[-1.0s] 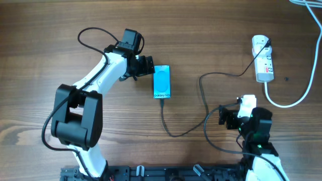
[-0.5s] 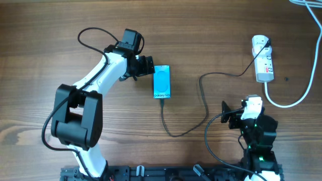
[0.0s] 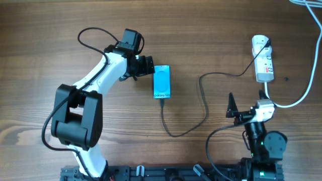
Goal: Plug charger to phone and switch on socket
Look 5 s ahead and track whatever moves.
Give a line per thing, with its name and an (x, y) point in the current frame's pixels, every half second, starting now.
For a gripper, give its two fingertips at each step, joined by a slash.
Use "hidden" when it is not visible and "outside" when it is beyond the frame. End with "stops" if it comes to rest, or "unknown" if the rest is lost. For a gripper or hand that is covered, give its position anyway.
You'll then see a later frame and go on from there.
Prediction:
robot's left gripper: (130, 74)/(152, 69) (130, 74)/(152, 69) (130, 74)/(152, 69) (130, 74)/(152, 69) (130, 65)/(153, 60) (114, 72)/(138, 70) (103, 89)/(124, 86) (105, 99)/(125, 97) (104, 105)/(125, 103) (96, 96)/(120, 98) (85, 96)/(112, 95)
robot's right gripper: (230, 94)/(258, 91) (235, 92)/(264, 91) stops

